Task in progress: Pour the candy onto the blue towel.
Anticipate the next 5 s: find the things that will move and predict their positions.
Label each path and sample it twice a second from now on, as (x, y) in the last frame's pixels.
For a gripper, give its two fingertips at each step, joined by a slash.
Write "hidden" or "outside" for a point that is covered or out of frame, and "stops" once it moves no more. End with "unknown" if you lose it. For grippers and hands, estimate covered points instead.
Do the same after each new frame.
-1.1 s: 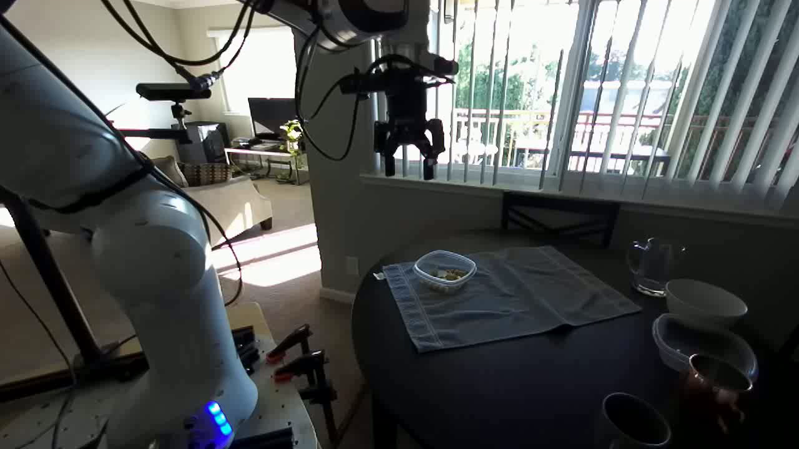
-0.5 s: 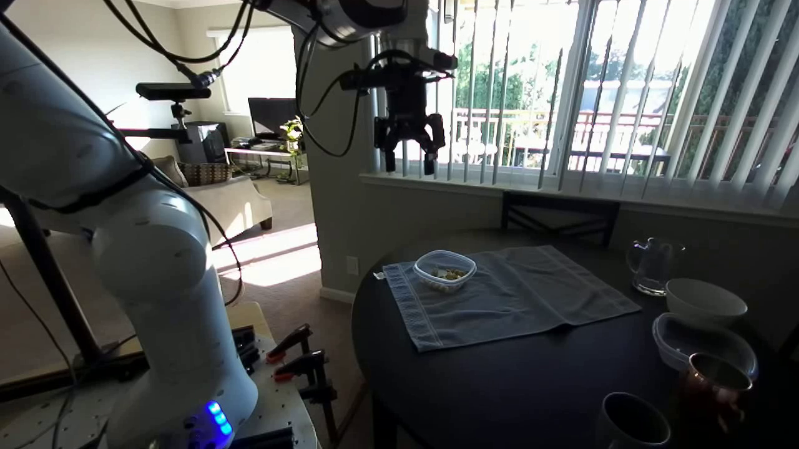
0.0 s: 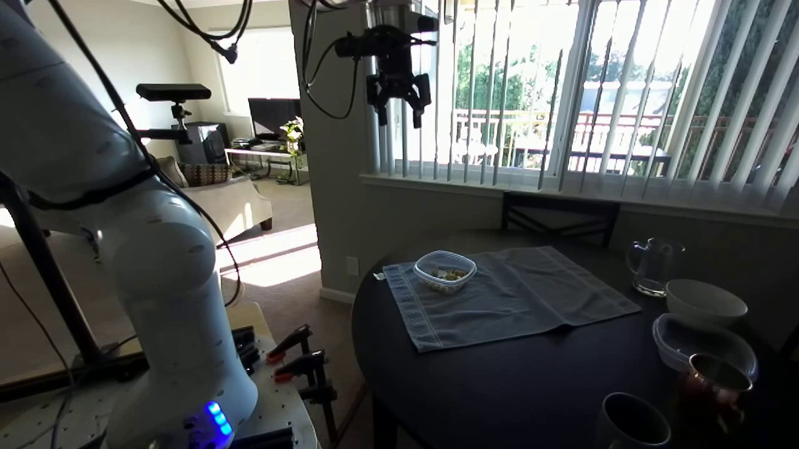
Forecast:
clear plastic container: (446, 271) (446, 271) (446, 271) (446, 271) (446, 271) (446, 271) (446, 271) (446, 271) (447, 270) (451, 269) (464, 265)
pile of gold-wrapped candy: (447, 277) (447, 277) (447, 277) (447, 277) (447, 277) (447, 277) (447, 277) (447, 277) (448, 276) (452, 274) (465, 270)
gripper: (417, 129)/(386, 126) (428, 176)/(405, 173) (463, 204)/(441, 208) (463, 203)/(442, 207) (454, 220)/(432, 224) (438, 241)/(414, 242) (433, 251)/(410, 251) (434, 263)/(416, 262) (431, 267)/(424, 266) (433, 264)/(432, 264) (442, 253)/(441, 253)

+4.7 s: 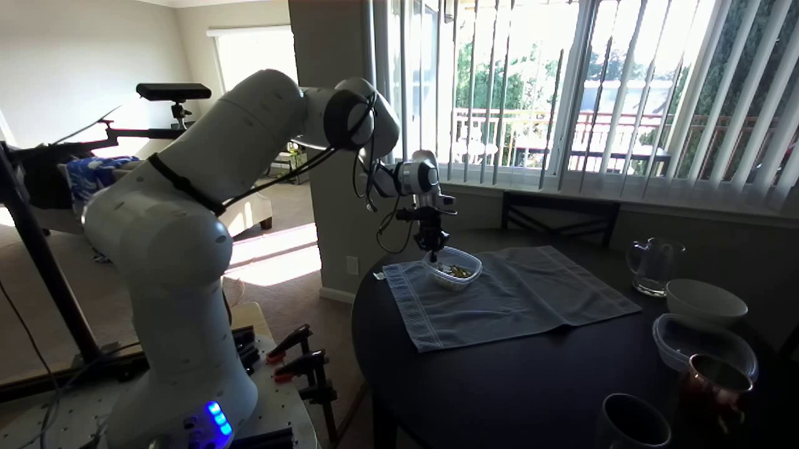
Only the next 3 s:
clear plastic container: (452, 268) (470, 263) (481, 256) (479, 248) (459, 244) (434, 239) (429, 245)
pile of gold-wrapped candy: (453, 273) (470, 269) (482, 263) (479, 255) (460, 250) (438, 246) (448, 284)
gripper: (435, 263)/(433, 262) (450, 250)/(449, 250) (465, 248)/(464, 247) (461, 229)/(459, 228) (442, 230)/(441, 229) (420, 225)/(419, 224) (424, 231)/(423, 230)

